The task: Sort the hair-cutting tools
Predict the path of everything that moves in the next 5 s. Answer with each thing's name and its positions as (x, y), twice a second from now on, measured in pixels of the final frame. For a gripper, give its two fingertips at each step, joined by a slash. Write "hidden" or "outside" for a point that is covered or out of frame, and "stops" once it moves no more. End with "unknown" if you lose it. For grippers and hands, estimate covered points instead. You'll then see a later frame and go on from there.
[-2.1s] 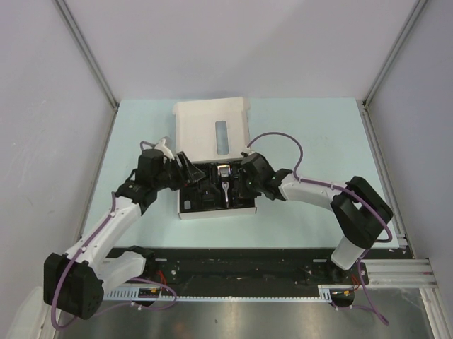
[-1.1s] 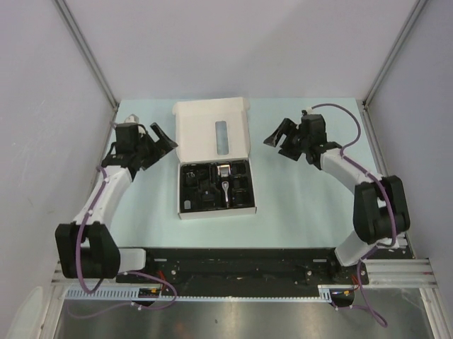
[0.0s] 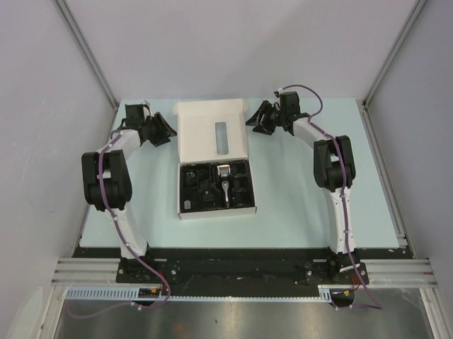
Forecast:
white hair clipper box: (214, 159) (215, 158) (216, 153) (218, 152) (220, 155) (221, 161) (222, 169) (224, 177) (225, 184) stops
robot's left gripper: (171, 139)/(178, 134) (173, 137)/(179, 132) (174, 135)/(179, 130) (174, 134)/(179, 131) (175, 139)/(180, 135) (177, 144)/(181, 141) (177, 150)/(181, 147) (178, 157)/(182, 154) (180, 166)/(183, 163) (171, 175)/(176, 171) (168, 185)/(180, 176)
robot's right gripper: (246, 125)/(253, 130) (246, 123)/(250, 129) (248, 121)/(249, 128) (251, 121)/(251, 126) (254, 122)/(254, 124) (257, 129)/(258, 131) (258, 140)/(259, 141) (260, 150)/(261, 150) (261, 157)/(262, 158) (266, 157)/(268, 158) (265, 158)/(281, 164)

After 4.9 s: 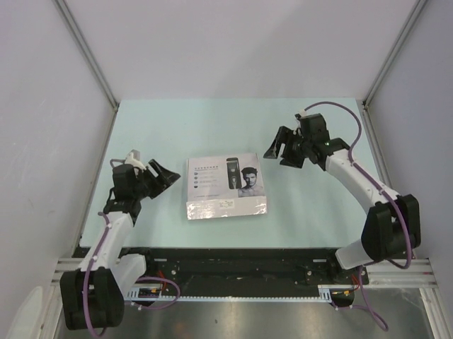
robot's left gripper: (167, 184)/(179, 175) (183, 199)/(201, 194) (181, 202)/(200, 198) (186, 204)/(202, 201) (187, 204)/(200, 202) (185, 205)/(199, 203) (183, 206)/(197, 204) (181, 208)/(196, 205) (183, 208)/(195, 206) (182, 209)/(193, 207) (177, 209)/(187, 208)
robot's right gripper: (265, 157)/(280, 163) (255, 197)/(272, 198) (254, 200)/(271, 199) (250, 203)/(265, 202) (251, 205)/(264, 205) (251, 203)/(264, 205) (253, 207)/(265, 208) stops

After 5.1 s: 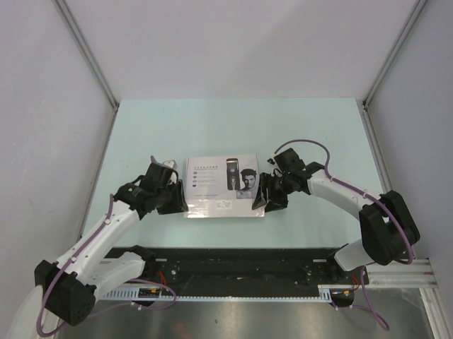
robot's left gripper: (177, 210)/(187, 208) (181, 210)/(187, 210) (184, 211)/(189, 211) (184, 211)/(189, 211) (182, 212)/(186, 212) (185, 214)/(186, 214) (185, 214)/(186, 214) (178, 215)/(187, 212) (183, 211)/(185, 210) (177, 212)/(189, 207) (169, 204)/(190, 195)

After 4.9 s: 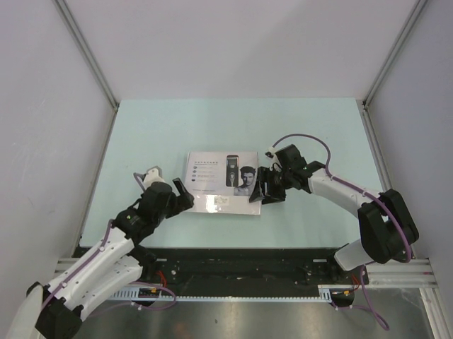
robot's left gripper: (170, 205)/(191, 196) (174, 197)/(185, 190) (178, 199)/(186, 195) (172, 200)/(188, 193) (180, 208)/(189, 205) (175, 206)/(194, 200) (173, 199)/(192, 193) (181, 199)/(194, 194) (171, 166)/(192, 161) (200, 139)/(215, 137) (215, 143)/(227, 142)
robot's right gripper: (250, 200)/(262, 202) (251, 200)/(262, 202) (250, 201)/(260, 202) (251, 201)/(261, 202) (251, 209)/(259, 209) (248, 206)/(264, 206) (252, 196)/(265, 197) (253, 196)/(264, 197) (249, 194)/(259, 192) (235, 213)/(236, 213) (229, 209)/(229, 209)

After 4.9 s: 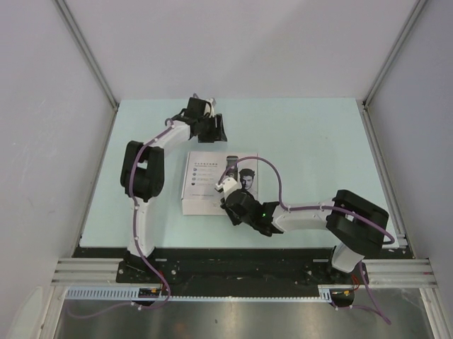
white hair clipper box: (221, 184) (222, 178) (225, 175) (227, 177) (228, 180) (228, 183) (227, 181) (227, 181) (232, 179) (237, 179) (237, 180)
robot's left gripper: (214, 141)/(226, 140) (222, 146)/(231, 146) (221, 145)/(229, 145) (213, 158)/(220, 157) (200, 171)/(217, 170) (191, 178)/(204, 175) (193, 176)/(204, 174) (193, 175)/(202, 173) (199, 179)/(206, 177) (204, 191)/(219, 187) (202, 200)/(218, 196)
robot's right gripper: (229, 210)/(229, 210) (230, 203)/(230, 202) (236, 199)/(237, 198) (262, 184)/(265, 184) (250, 199)/(260, 197) (239, 220)/(244, 217) (232, 217)/(235, 216) (230, 216)/(233, 214) (242, 213)/(245, 212) (258, 210)/(260, 209) (262, 211)/(264, 211)

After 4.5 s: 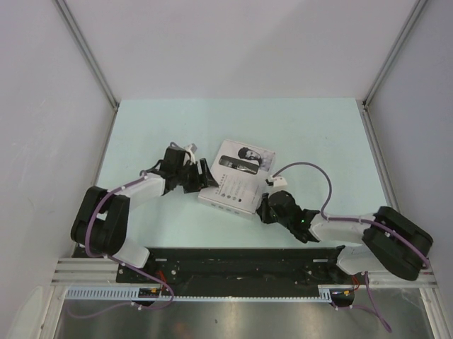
robot's left gripper: (204, 189)/(218, 185) (202, 200)/(218, 196) (198, 201)/(208, 198) (206, 200)/(212, 199) (205, 200)/(214, 198) (194, 183)/(207, 179) (202, 172)/(213, 168) (209, 168)/(215, 166) (194, 160)/(213, 158) (172, 151)/(195, 152) (158, 157)/(183, 160)
robot's right gripper: (257, 210)/(259, 210) (262, 211)/(264, 211) (261, 218)/(262, 218) (260, 220)/(260, 220) (263, 217)/(263, 217) (288, 195)/(289, 195) (274, 166)/(274, 166) (267, 160)/(267, 160) (271, 164)/(279, 167) (289, 157)/(306, 161) (308, 166)/(325, 172)

